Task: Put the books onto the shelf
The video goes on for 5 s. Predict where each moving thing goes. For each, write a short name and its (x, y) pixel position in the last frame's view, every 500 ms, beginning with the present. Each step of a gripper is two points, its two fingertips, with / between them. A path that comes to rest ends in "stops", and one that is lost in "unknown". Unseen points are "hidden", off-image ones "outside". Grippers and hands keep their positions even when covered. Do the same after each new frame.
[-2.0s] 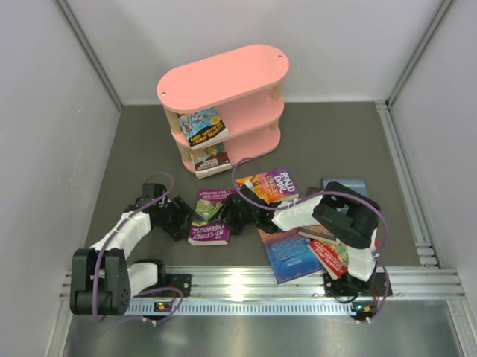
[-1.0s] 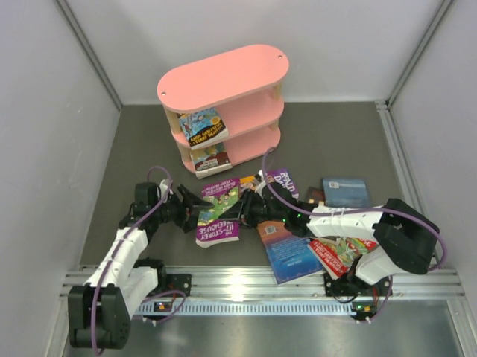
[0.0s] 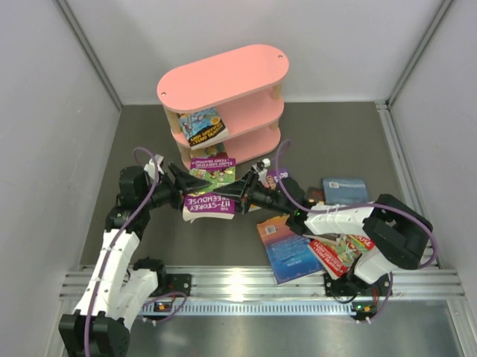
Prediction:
purple and green Treehouse book: (210, 188) (209, 183) (196, 113) (191, 83) stops
orange Roald Dahl book: (267, 190) (267, 190) (267, 190) (267, 190) (267, 190) (267, 190) (267, 190) (267, 190) (267, 190) (257, 201) (228, 234)
robot's left gripper: (206, 196)/(210, 183) (204, 185)/(206, 181) (185, 122)/(188, 118) (186, 62)/(189, 56) (183, 78)/(188, 69) (164, 87)/(182, 68) (123, 89)/(144, 68) (124, 167)/(145, 146) (137, 203)/(159, 184) (137, 209)/(159, 190) (151, 222)/(172, 205)
robot's right gripper: (213, 190)/(213, 193) (215, 189)/(215, 192) (247, 146)/(238, 162) (279, 155)/(269, 170) (291, 152)/(283, 168) (288, 155)/(281, 171) (284, 159)/(287, 175) (286, 181)/(307, 195) (285, 154)/(303, 167) (261, 166)/(275, 175) (230, 208)/(246, 214)

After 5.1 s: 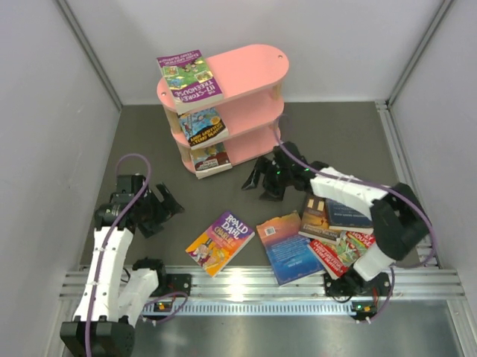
orange Roald Dahl book: (220, 243) (220, 243) (219, 243) (218, 242) (219, 234) (219, 222) (218, 208) (214, 181) (221, 150) (223, 150) (221, 146)
robot's left gripper: (163, 227)/(183, 210) (179, 229)/(199, 215) (191, 238)/(211, 226) (197, 251)/(215, 237) (197, 244)/(215, 229) (201, 219)/(217, 208) (216, 205)/(217, 204) (211, 170)/(213, 169) (218, 143)/(219, 142) (220, 143)/(221, 142) (218, 140)/(219, 139)
robot's right gripper: (243, 189)/(259, 198) (238, 227)/(256, 236) (225, 244)/(243, 254) (223, 234)/(232, 241) (230, 231)/(232, 232) (227, 214)/(228, 215) (224, 202)/(229, 210) (239, 188)/(244, 201) (254, 171)/(247, 185) (248, 160)/(239, 175) (237, 159)/(236, 161)

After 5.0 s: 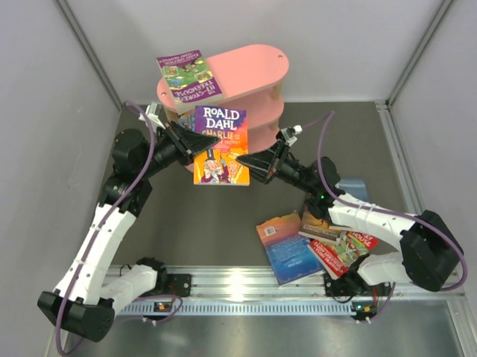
orange Roald Dahl book: (221, 146) (232, 113) (250, 38) (254, 53) (261, 59) (269, 59) (274, 59) (270, 59) (267, 60) (264, 60) (257, 60)
robot's left gripper: (217, 140)/(218, 138) (213, 136)/(217, 129) (210, 156)/(215, 149) (210, 161)/(216, 155) (213, 161)/(220, 154) (213, 161)/(219, 154) (212, 164)/(218, 158) (209, 169)/(215, 163) (208, 173)/(215, 167) (206, 179)/(213, 173) (205, 180)/(213, 173)
robot's right gripper: (236, 158)/(235, 160) (249, 118)/(249, 119) (269, 40)/(269, 41) (267, 65)/(268, 66) (272, 54)/(277, 65) (282, 61)/(296, 70) (276, 57)/(295, 65) (274, 57)/(298, 65) (306, 39)/(307, 40) (287, 49)/(287, 49) (271, 43)/(271, 43)

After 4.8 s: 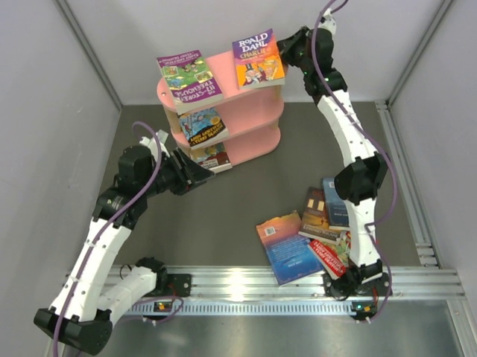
dark blue book: (348, 205) (348, 205) (348, 205) (348, 205) (346, 203) (339, 198) (331, 188) (319, 182) (286, 185) (269, 184) (267, 177)
robot's left gripper: (205, 179)/(213, 173) (205, 180)/(213, 173) (207, 188)/(217, 181) (220, 219)/(232, 212) (216, 226)/(228, 220) (210, 232)/(222, 224) (211, 232)/(223, 224) (223, 220)/(238, 212) (243, 202)/(259, 192) (254, 185)/(256, 183) (253, 170)/(256, 169)
robot's right gripper: (277, 44)/(277, 44) (277, 40)/(280, 42) (334, 50)/(357, 66) (368, 184)/(384, 206) (360, 198)/(373, 220) (348, 195)/(355, 213) (349, 200)/(349, 200) (334, 178)/(335, 179) (303, 176)/(303, 177) (288, 182)/(289, 182) (282, 172)/(287, 189)

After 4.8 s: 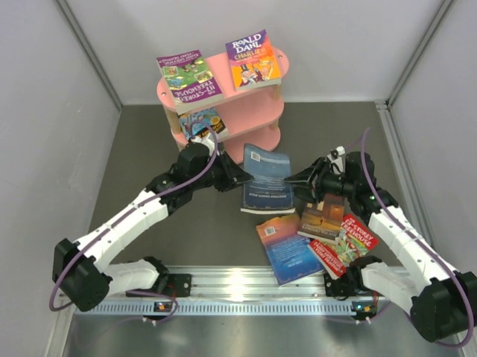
dark blue book: (268, 180) (265, 173) (263, 166) (260, 159) (257, 154) (252, 156) (248, 158) (247, 155) (251, 143) (253, 130) (253, 114)
robot's left gripper: (250, 179)/(253, 178) (255, 167)/(257, 166) (255, 165)/(257, 163) (247, 155)/(249, 153) (245, 150)/(246, 148) (241, 152)/(242, 149) (238, 154)/(239, 152) (225, 183)/(236, 172) (213, 196)/(229, 185) (209, 202)/(225, 192) (207, 204)/(225, 194)
robot's right gripper: (285, 180)/(287, 189) (281, 168)/(286, 187) (272, 183)/(277, 201) (268, 187)/(272, 206) (265, 177)/(259, 197) (281, 179)/(274, 189) (270, 172)/(268, 177) (268, 156)/(268, 158) (255, 132)/(256, 134) (267, 119)/(268, 121) (273, 102)/(273, 104)

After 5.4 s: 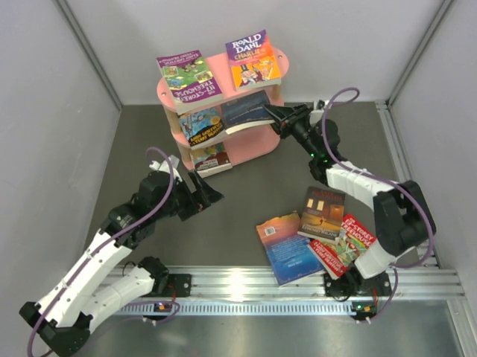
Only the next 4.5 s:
dark blue book: (247, 111) (231, 109) (220, 112) (207, 120) (204, 126) stops
robot's left gripper: (205, 206)/(222, 196) (195, 209)/(213, 198) (190, 211)/(208, 200) (189, 212)/(207, 199) (189, 211)/(206, 199) (190, 212)/(207, 200) (198, 210)/(210, 202) (217, 182)/(218, 181) (212, 173)/(212, 173) (212, 167)/(212, 167)
robot's right gripper: (264, 106)/(263, 108) (248, 104)/(247, 106) (236, 97)/(235, 99) (220, 115)/(220, 117) (218, 116)/(219, 128) (229, 125)/(237, 136) (243, 117)/(243, 117) (234, 105)/(234, 105) (223, 109)/(223, 109) (222, 122)/(222, 122)

